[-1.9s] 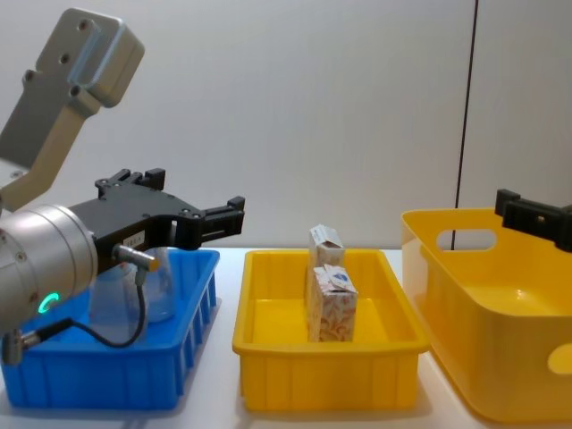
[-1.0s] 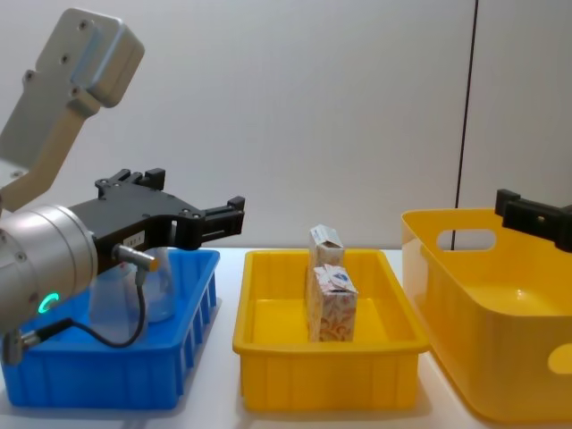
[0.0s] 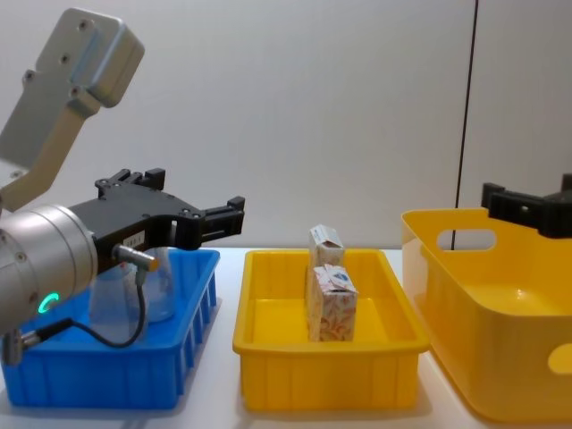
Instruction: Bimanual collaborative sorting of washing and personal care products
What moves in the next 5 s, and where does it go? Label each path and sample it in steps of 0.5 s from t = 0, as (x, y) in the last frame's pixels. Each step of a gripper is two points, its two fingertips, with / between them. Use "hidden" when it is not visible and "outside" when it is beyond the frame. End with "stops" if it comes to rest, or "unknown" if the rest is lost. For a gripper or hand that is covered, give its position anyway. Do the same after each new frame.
white carton with orange pattern: (333, 306) (333, 306) (333, 306) (333, 306) (333, 306) (333, 306) (331, 301) (328, 294) (325, 286) (344, 190) (409, 139)
right gripper: (487, 195)/(568, 185) (433, 198)/(509, 190) (382, 209)/(454, 203) (343, 226)/(412, 219) (304, 243)/(371, 236) (282, 260)/(349, 252) (286, 259)/(341, 253) (297, 247)/(335, 243) (308, 234)/(329, 232) (327, 134)/(349, 133) (393, 75)/(417, 75)

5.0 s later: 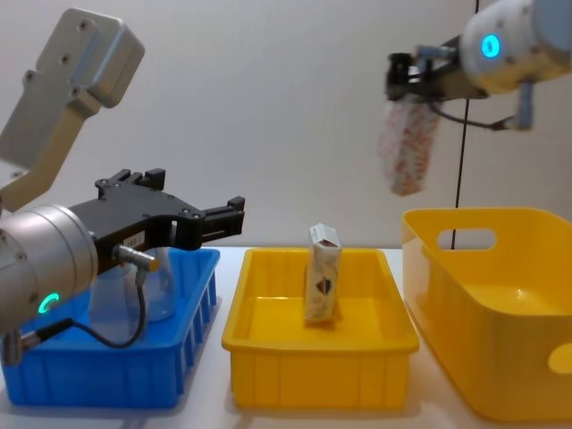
white carton with orange pattern: (409, 139) (489, 172) (535, 215) (529, 296) (543, 343) (547, 350) stops
light blue and white tube: (118, 279) (118, 279) (118, 279) (118, 279) (118, 279) (118, 279) (118, 279) (118, 279) (117, 270) (116, 249) (115, 229)
left gripper: (158, 177)/(238, 206) (158, 177)/(238, 206) (158, 177)/(238, 206) (154, 172)/(234, 201) (127, 173)/(210, 199) (93, 198)/(177, 219) (61, 215)/(145, 233) (67, 229)/(140, 242) (83, 231)/(139, 238) (99, 212)/(136, 217) (115, 192)/(134, 196)
right gripper: (393, 75)/(417, 75) (471, 106)/(497, 106) (519, 143)/(551, 139) (515, 168)/(569, 161) (515, 157)/(570, 148) (503, 140)/(570, 119) (489, 133)/(563, 103) (483, 129)/(559, 95) (477, 125)/(552, 91) (466, 121)/(541, 88) (455, 117)/(530, 85)

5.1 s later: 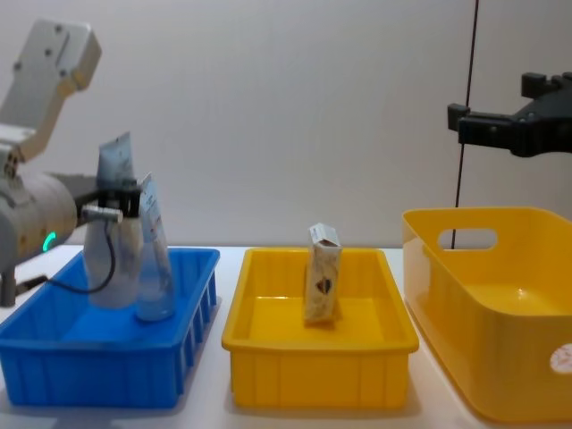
light blue and white tube: (114, 224) (153, 153) (211, 101) (261, 77) (286, 72) (295, 70) (298, 70) (295, 72) (288, 79) (329, 79) (401, 91)
left gripper: (118, 189)/(133, 191) (152, 119)/(167, 121) (208, 63)/(224, 66) (256, 32)/(273, 35) (283, 22)/(299, 25) (291, 18)/(309, 22) (294, 17)/(312, 21) (291, 16)/(317, 21) (282, 15)/(328, 21) (264, 12)/(339, 24) (259, 12)/(341, 24)
right gripper: (453, 116)/(527, 85) (417, 133)/(483, 106) (387, 150)/(445, 127) (364, 155)/(416, 131) (344, 146)/(393, 119) (319, 141)/(365, 112) (292, 137)/(338, 106) (274, 127)/(313, 100) (267, 113)/(287, 98) (310, 113)/(329, 100) (381, 123)/(400, 111)

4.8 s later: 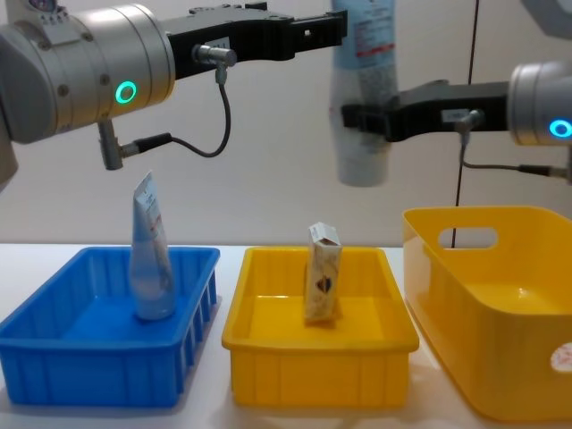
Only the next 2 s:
light blue and white tube: (364, 83) (457, 103) (539, 143) (550, 214) (534, 277)
right gripper: (345, 116)/(364, 104) (436, 133)/(454, 122) (516, 166)/(534, 158) (523, 190)/(570, 183) (522, 189)/(570, 183)

